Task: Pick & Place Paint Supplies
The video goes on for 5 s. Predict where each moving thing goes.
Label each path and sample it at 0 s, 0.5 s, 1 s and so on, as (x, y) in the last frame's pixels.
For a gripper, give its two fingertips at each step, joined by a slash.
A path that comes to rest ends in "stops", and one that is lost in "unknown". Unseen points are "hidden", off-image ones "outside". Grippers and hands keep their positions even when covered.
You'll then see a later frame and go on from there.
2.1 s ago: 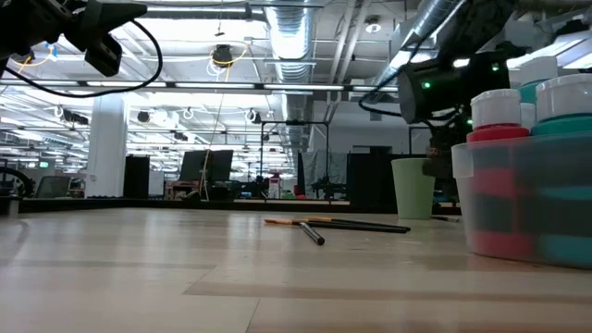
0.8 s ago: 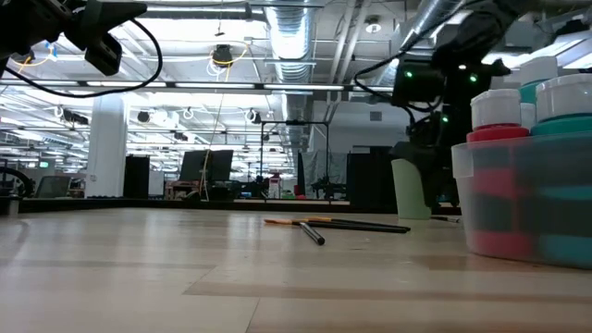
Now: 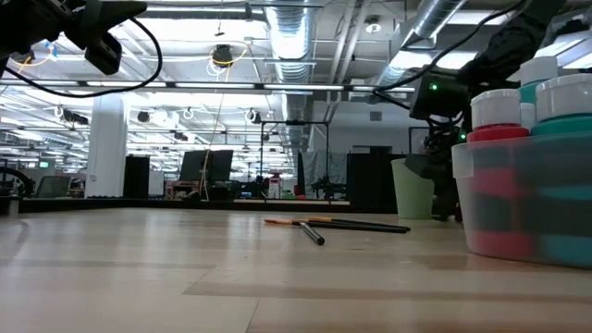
light green cup: (413, 189) (393, 188) stops
small thin black paintbrush: (448, 218) (459, 219) hidden hidden (413, 120) (413, 135) (400, 171) (395, 181) stops
robot's right gripper: (449, 229)/(464, 229) (487, 228)/(488, 228) (494, 168)/(494, 168) (447, 87)/(447, 87) (429, 91)/(429, 91) (436, 109)/(436, 109) (419, 106)/(419, 106) (373, 62)/(379, 70) (352, 27)/(358, 38) (303, 115)/(321, 125) (301, 169)/(323, 171)

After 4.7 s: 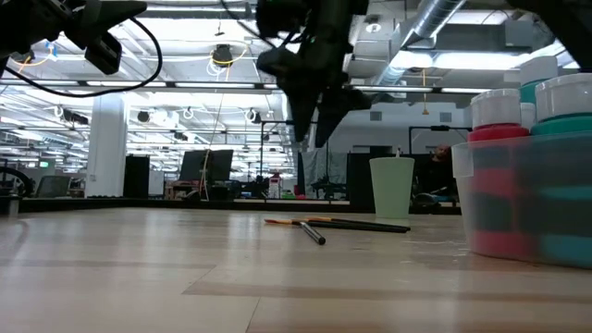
paintbrush with wide orange bristles: (356, 223) (356, 223) (356, 223) (356, 223) (356, 223) (351, 221) (320, 185) (317, 127) (361, 84) (388, 110) (391, 139)
robot's right gripper: (300, 142)/(317, 147) (300, 176)/(323, 177) (294, 193)/(315, 192) (305, 213)/(323, 210) (316, 228)/(330, 226) (319, 228)/(320, 227) (296, 183)/(296, 183) (312, 69)/(312, 69) (359, 44)/(359, 44) (382, 72)/(382, 72) (390, 111)/(390, 111)

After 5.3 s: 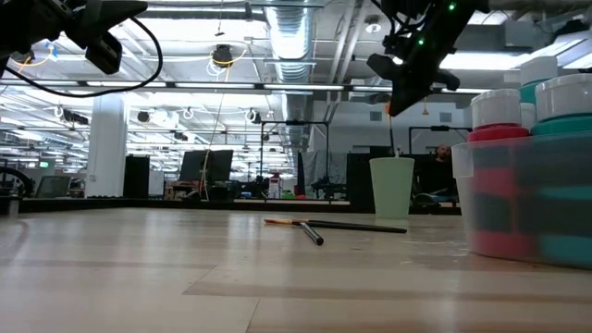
paintbrush with wide orange bristles: (392, 146) (383, 168) stops
paintbrush with small orange tip: (347, 225) (347, 225) (347, 225) (347, 225) (347, 225) (347, 225) (347, 225) (347, 225) (347, 225) (346, 210) (346, 191)
robot's right gripper: (391, 113)/(391, 113) (377, 95)/(391, 99) (330, 10)/(344, 24) (303, 46)/(328, 62) (287, 141)/(318, 146) (287, 178)/(313, 177) (278, 192)/(303, 190) (277, 217)/(301, 214) (295, 236)/(306, 233) (305, 234)/(305, 234) (299, 195)/(299, 195)

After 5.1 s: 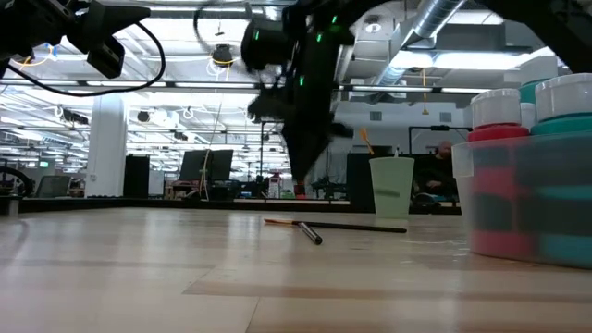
paintbrush with small orange tip: (346, 188) (359, 123) (373, 58) (377, 79) (379, 121) (384, 142) (383, 161) (383, 179) stops
robot's right gripper: (297, 183)/(297, 183) (316, 64)/(316, 64) (353, 19)/(353, 19) (361, 47)/(361, 47) (371, 97)/(371, 97) (375, 105)/(375, 105) (377, 113)/(377, 113) (374, 111)/(379, 111) (341, 41)/(351, 43) (268, 78)/(284, 85) (248, 162)/(265, 165)

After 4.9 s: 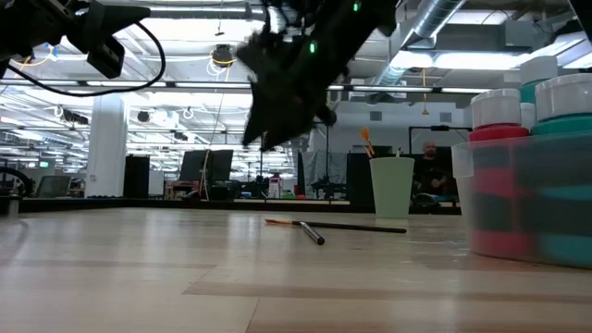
long paintbrush with orange bristles: (336, 226) (336, 226) (339, 227) (341, 198) (344, 139) (357, 85) (377, 96) (382, 130) (389, 150) (389, 174) (388, 173)
robot's right gripper: (244, 143)/(261, 148) (254, 211)/(270, 210) (281, 225)/(287, 224) (288, 218)/(288, 218) (284, 136)/(284, 136) (319, 42)/(319, 42) (359, 65)/(359, 65) (364, 93)/(364, 93) (367, 104)/(367, 104) (354, 70)/(359, 75) (312, 48)/(327, 59)

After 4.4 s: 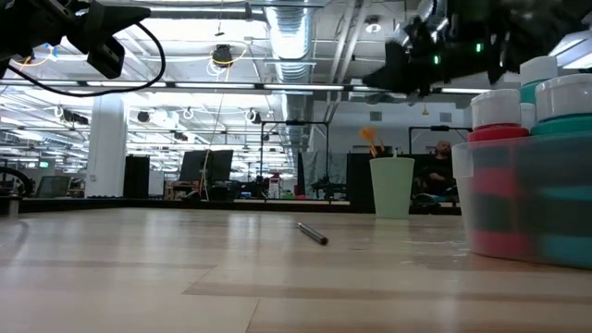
black paintbrush with silver ferrule: (312, 233) (311, 233) (310, 233) (312, 233) (314, 233) (329, 230) (307, 175) (265, 190) (225, 224) (185, 226) (143, 227)
robot's right gripper: (362, 82)/(367, 85) (325, 50)/(337, 59) (266, 108)/(296, 117) (278, 206)/(315, 203) (276, 229)/(310, 225) (297, 249)/(301, 248) (273, 179)/(274, 179) (300, 65)/(300, 65) (272, 99)/(276, 100) (176, 142)/(206, 148) (117, 168)/(156, 176)

